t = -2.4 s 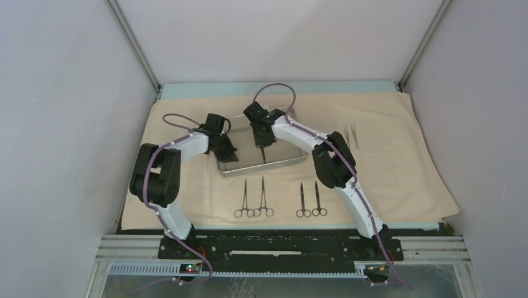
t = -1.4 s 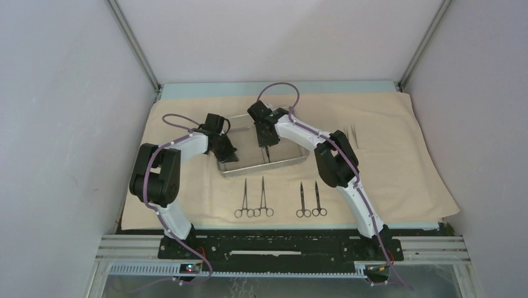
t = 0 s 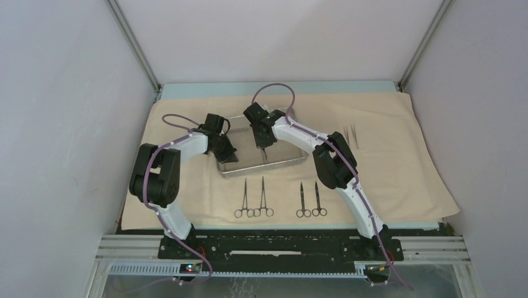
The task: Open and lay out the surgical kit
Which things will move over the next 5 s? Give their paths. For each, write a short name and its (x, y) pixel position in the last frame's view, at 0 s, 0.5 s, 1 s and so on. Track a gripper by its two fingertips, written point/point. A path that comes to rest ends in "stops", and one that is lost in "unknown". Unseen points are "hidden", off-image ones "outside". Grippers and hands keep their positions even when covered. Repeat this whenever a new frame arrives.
dark scalpel handle: (264, 153) (259, 154) (257, 154) (256, 154) (254, 154) (251, 155) (249, 156) (247, 157) (245, 157) stops
robot's left gripper: (237, 160)/(237, 160) (237, 160)/(237, 160) (237, 160)/(237, 160) (237, 161)/(237, 161) (241, 136)/(243, 135) (246, 144)/(249, 142) (245, 150)/(249, 147) (244, 150)/(248, 147) (243, 149)/(247, 146) (242, 147)/(246, 145) (238, 151)/(244, 148)
robot's right gripper: (263, 148)/(263, 148) (258, 151)/(258, 151) (253, 149)/(259, 147) (255, 151)/(255, 151) (255, 150)/(255, 150) (251, 152)/(251, 152) (251, 152)/(251, 152) (248, 154)/(248, 154) (245, 153)/(245, 153) stops

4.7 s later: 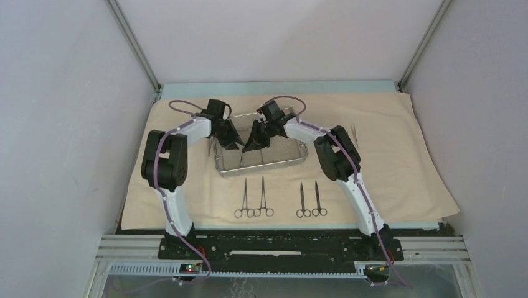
metal instrument tray: (259, 142) (259, 141) (260, 141) (260, 139) (260, 138) (260, 138) (260, 138) (259, 138) (259, 138) (263, 135) (266, 132)
thin silver instrument: (238, 129) (238, 129) (238, 129) (237, 129) (237, 128) (237, 128) (237, 128) (237, 128) (237, 128) (246, 122) (254, 115)
robot's left gripper: (239, 148)/(244, 145) (240, 153)/(246, 149) (240, 156)/(246, 152) (243, 160)/(250, 157) (243, 160)/(246, 158) (242, 159)/(243, 159) (239, 159)/(243, 158) (238, 155)/(240, 154) (236, 135)/(239, 134) (231, 145)/(235, 144) (231, 144)/(238, 141)
robot's right gripper: (245, 150)/(245, 150) (246, 150)/(247, 151) (247, 146)/(249, 147) (240, 144)/(243, 146) (239, 150)/(242, 151) (239, 152)/(242, 154) (238, 152)/(240, 154) (235, 144)/(237, 146) (259, 126)/(265, 127) (300, 141)/(313, 141) (305, 151)/(309, 152)

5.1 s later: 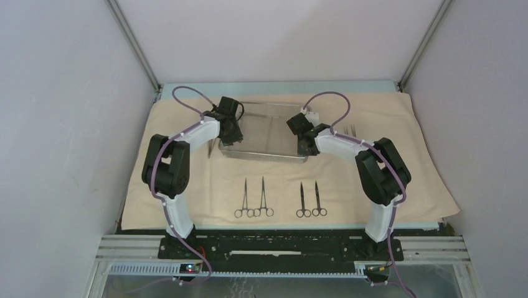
metal instrument tray: (266, 132) (267, 133) (269, 132) (271, 133) (272, 133) (272, 134) (273, 128) (273, 119) (270, 131) stops
dark scalpel handle: hidden (234, 137) (241, 130) (242, 132) (241, 136) (239, 140) (235, 145) hidden hidden hidden (266, 141)
thin silver instrument: (255, 114) (256, 117) (255, 117) (252, 119) (253, 120) (253, 121) (257, 115) (270, 102) (291, 119) (286, 124) (277, 129)
robot's left gripper: (233, 143)/(239, 141) (235, 126)/(243, 123) (236, 125)/(246, 122) (241, 123)/(248, 121) (244, 123)/(247, 122) (242, 124)/(248, 122) (236, 126)/(245, 124) (241, 108)/(250, 106) (245, 116)/(254, 115) (258, 129)/(266, 127) (262, 132)/(269, 131)

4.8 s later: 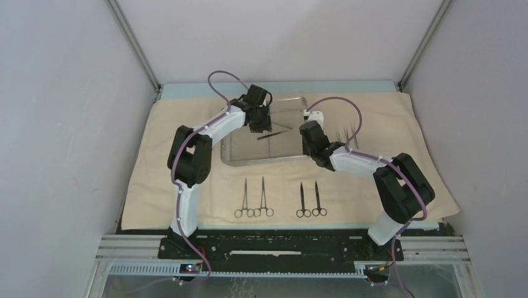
metal instrument tray: (266, 132) (268, 134) (275, 128) (273, 128) (273, 128) (273, 127) (274, 127) (279, 126) (258, 122) (257, 125) (264, 127)
dark scalpel handle: (272, 134) (253, 154) hidden hidden (252, 141) (252, 140) (252, 139) (255, 138) (260, 138) hidden hidden
thin silver instrument: (281, 126) (268, 137) (275, 133) (273, 131) (274, 132) (274, 131) (275, 130) (278, 129) (256, 125) (256, 127) (263, 130)
robot's left gripper: (263, 131)/(270, 130) (259, 132)/(267, 131) (250, 141)/(258, 141) (247, 139)/(256, 140) (247, 141)/(257, 143) (246, 140)/(254, 141) (251, 141)/(251, 141) (255, 140)/(255, 140) (262, 141)/(262, 141) (262, 147)/(262, 147) (272, 149)/(272, 149)
robot's right gripper: (308, 144)/(311, 143) (309, 149)/(313, 149) (313, 147)/(316, 147) (309, 147)/(313, 147) (310, 149)/(313, 148) (311, 146)/(315, 146) (312, 146)/(315, 146) (307, 138)/(322, 138) (286, 133)/(300, 131) (297, 144)/(309, 142) (309, 141)/(322, 141)

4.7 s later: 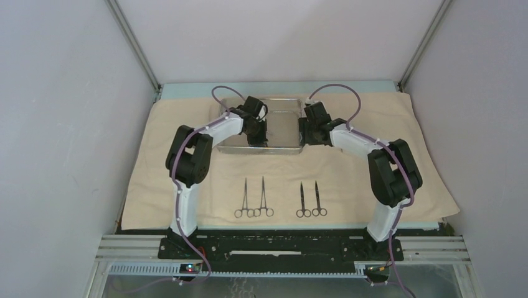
robot's left gripper: (267, 149)/(267, 149) (271, 146)/(271, 146) (250, 135)/(255, 133) (247, 134)/(253, 132) (245, 133)/(250, 131) (245, 134)/(250, 131) (246, 133)/(251, 130) (247, 132)/(251, 130) (247, 132)/(251, 130) (248, 137)/(253, 134) (251, 125)/(255, 121)
robot's right gripper: (303, 142)/(316, 141) (310, 143)/(324, 142) (283, 118)/(292, 115) (268, 129)/(273, 125) (265, 132)/(269, 128) stops

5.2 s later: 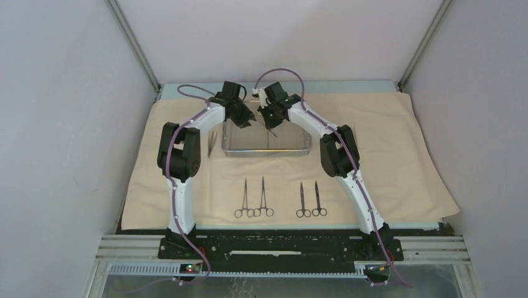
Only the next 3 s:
thin silver instrument: (269, 128) (269, 128) (269, 128) (274, 131) (301, 150) (328, 169) (345, 181)
robot's left gripper: (250, 124)/(255, 120) (250, 124)/(254, 121) (250, 124)/(254, 121) (250, 125)/(254, 121) (250, 113)/(256, 108) (247, 122)/(254, 116) (252, 123)/(260, 117)
robot's right gripper: (267, 128)/(267, 128) (267, 128)/(267, 128) (267, 129)/(267, 129) (267, 128)/(267, 128) (275, 116)/(275, 116) (324, 151)/(324, 151) (348, 185)/(348, 185)

